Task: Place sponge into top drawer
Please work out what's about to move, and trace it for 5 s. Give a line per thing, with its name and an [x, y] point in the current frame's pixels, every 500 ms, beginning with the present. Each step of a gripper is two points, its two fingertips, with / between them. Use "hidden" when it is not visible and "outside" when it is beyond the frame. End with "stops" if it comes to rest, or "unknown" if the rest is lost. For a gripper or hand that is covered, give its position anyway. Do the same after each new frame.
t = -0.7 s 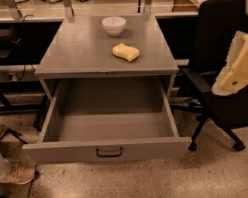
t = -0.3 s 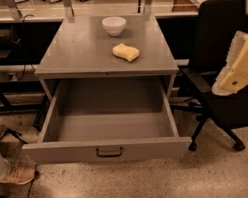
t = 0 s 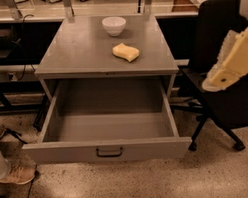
yellow sponge: [126, 52] [126, 52] [126, 52] [126, 52] [126, 52] [126, 52] [126, 52] [126, 52] [125, 52] [126, 52] [135, 54]
robot gripper: [206, 89]/[204, 84] [170, 72]/[168, 68] [149, 61]/[147, 57] [137, 56]/[136, 51] [133, 57]/[133, 52] [127, 59]/[128, 53] [120, 61]/[125, 53] [116, 61]/[123, 50] [117, 59]/[124, 49] [121, 57]/[126, 49] [131, 58]/[134, 51]

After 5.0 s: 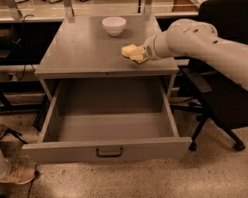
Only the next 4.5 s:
yellow sponge: [135, 54] [133, 55] [131, 66] [127, 80] [124, 95] [122, 107] [122, 109] [123, 110] [124, 112] [125, 113]
robot gripper: [131, 58]/[134, 51] [129, 59]/[132, 52] [126, 69]/[130, 62] [123, 84]/[126, 77] [121, 99]/[123, 92] [119, 111]/[123, 104] [119, 113]/[123, 106] [118, 114]/[123, 105] [115, 113]/[121, 104] [116, 111]/[123, 102]

